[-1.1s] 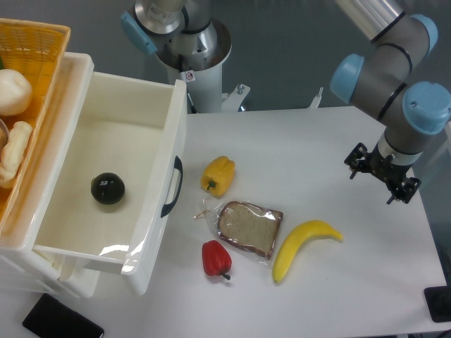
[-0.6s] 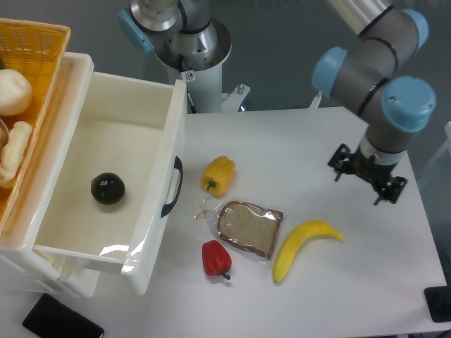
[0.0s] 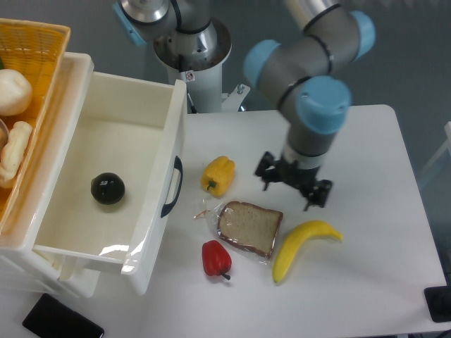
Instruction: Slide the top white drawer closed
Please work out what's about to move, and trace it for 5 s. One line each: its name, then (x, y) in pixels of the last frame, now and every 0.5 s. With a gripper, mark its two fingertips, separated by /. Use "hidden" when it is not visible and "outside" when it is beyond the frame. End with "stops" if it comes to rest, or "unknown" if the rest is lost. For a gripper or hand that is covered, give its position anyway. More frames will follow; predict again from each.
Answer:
white drawer with black handle: (113, 180) (113, 180) (113, 180) (111, 179) (104, 176) (92, 172) (71, 170) (51, 168) (44, 167) stops
dark round fruit: (108, 189) (108, 189) (108, 189) (107, 188) (101, 186) (89, 182) (70, 180) hidden hidden hidden hidden
gripper: (303, 205)/(265, 187) (240, 217)/(217, 208) (195, 211)/(195, 211) (189, 200)/(189, 200) (172, 188)/(172, 188) (163, 181)/(163, 181) (135, 179)/(135, 179) (109, 175)/(109, 175) (103, 176)/(103, 176) (171, 205)/(130, 183) (286, 203)/(247, 184)

